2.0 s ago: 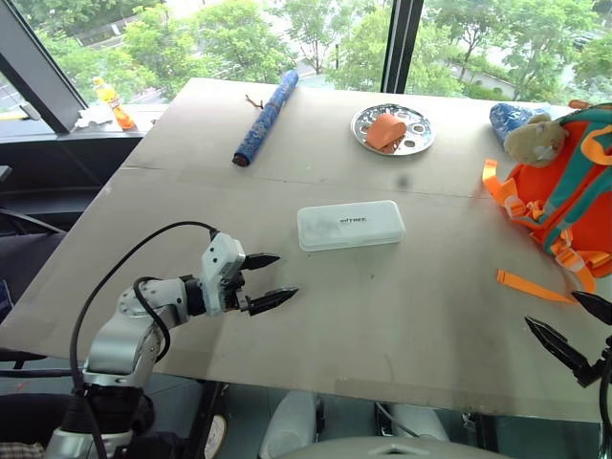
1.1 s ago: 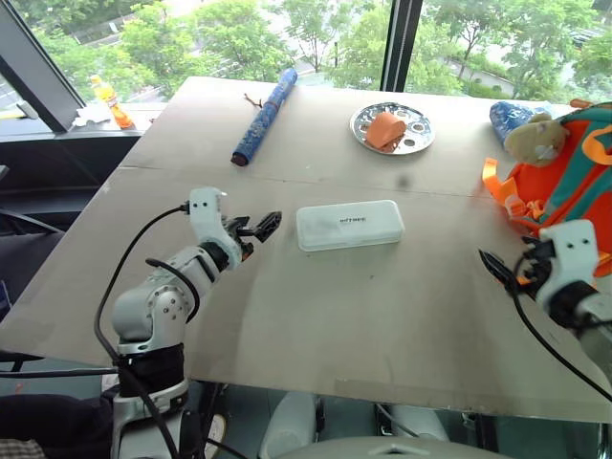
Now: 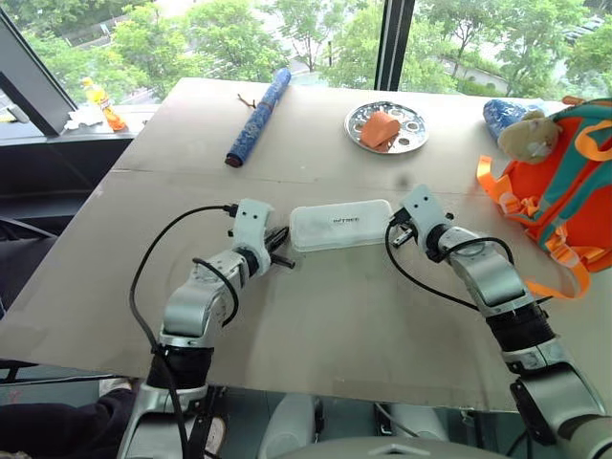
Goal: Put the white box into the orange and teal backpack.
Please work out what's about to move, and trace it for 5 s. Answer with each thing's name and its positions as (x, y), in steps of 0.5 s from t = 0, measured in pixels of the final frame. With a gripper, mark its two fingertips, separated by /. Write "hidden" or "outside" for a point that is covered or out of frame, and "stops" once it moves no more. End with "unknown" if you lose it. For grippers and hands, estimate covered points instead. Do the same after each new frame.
white plastic box: (342, 226) (351, 240) (352, 245) (352, 245) (352, 245) (352, 245) (348, 243) (339, 237) (340, 231) (343, 214) (347, 191)
left gripper: (285, 229)/(289, 228) (294, 231)/(297, 231) (280, 226)/(284, 227) (271, 229)/(276, 231) (272, 232)/(278, 234) (283, 237)/(294, 241) (298, 240)/(308, 236) (308, 244)/(318, 233) (308, 234)/(318, 222) (309, 220)/(318, 210) (309, 199)/(317, 190)
right gripper: (392, 218)/(402, 209) (405, 249)/(413, 240) (432, 251)/(454, 236) (406, 256)/(435, 236) (413, 252)/(417, 248) (408, 256)/(410, 250) (404, 253)/(405, 247) (393, 250)/(395, 244) (418, 246)/(431, 238) (480, 242)/(517, 227) (550, 224)/(595, 210)

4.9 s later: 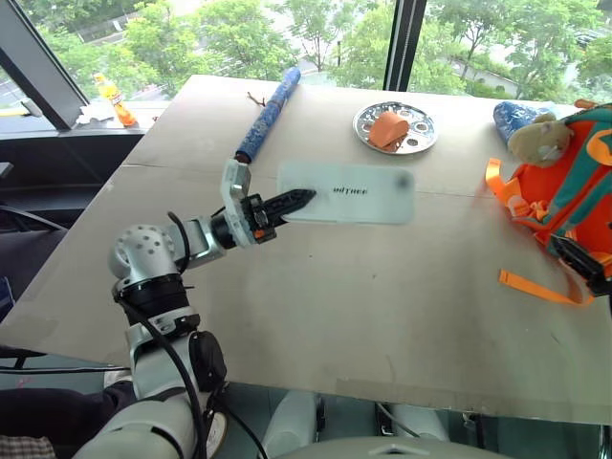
white plastic box: (346, 193) (348, 183) (320, 160) (325, 141) (378, 142) (417, 176) (443, 194) (490, 194) (460, 204) (427, 212) hidden
orange and teal backpack: (574, 189) (571, 187) (568, 183) (528, 203) (533, 239) (544, 254) (551, 264) (556, 276) (526, 260) (480, 230) (477, 233)
tan plush hamster charm: (535, 142) (529, 138) (523, 128) (446, 175) (449, 221) (466, 241) (479, 247) (492, 237) (443, 228) (386, 227) (382, 223)
left gripper: (309, 201)/(317, 192) (311, 190)/(318, 183) (290, 171)/(296, 163) (292, 152)/(298, 143) (335, 151)/(344, 146) (369, 174)/(383, 184) (404, 171)/(417, 199) (454, 168)/(470, 188) (433, 183)/(448, 203) (393, 195)/(400, 221) (388, 182)/(385, 220)
right gripper: (551, 235)/(600, 220) (545, 179)/(575, 169) (529, 145)/(538, 145) (504, 201)/(514, 201) (522, 253)/(530, 253) (544, 269)/(552, 268) (545, 276)/(553, 275) (530, 272)/(538, 272) (512, 243)/(520, 242) (451, 247)/(460, 245) (448, 253)/(457, 251)

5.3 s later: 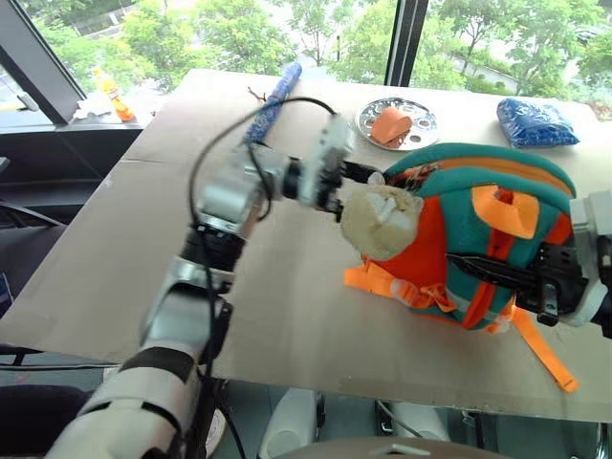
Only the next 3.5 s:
orange and teal backpack: (475, 235) (479, 227) (477, 221) (474, 216) (470, 206) (491, 199) (512, 192) (519, 208)
tan plush hamster charm: (380, 221) (398, 215) (399, 211) (385, 208) (347, 236) (375, 218) (402, 200) (412, 192)
left gripper: (384, 174)/(376, 219) (374, 176)/(377, 199) (381, 182)/(387, 197) (379, 190)/(388, 201) (342, 224)/(348, 229) (344, 193)/(356, 204) (346, 163)/(364, 180) (348, 153)/(369, 173)
right gripper: (447, 256)/(456, 255) (448, 239)/(456, 238) (445, 226)/(454, 225) (450, 210)/(460, 209) (477, 178)/(487, 176) (491, 175)/(501, 174) (505, 172)/(515, 171) (488, 210)/(497, 209)

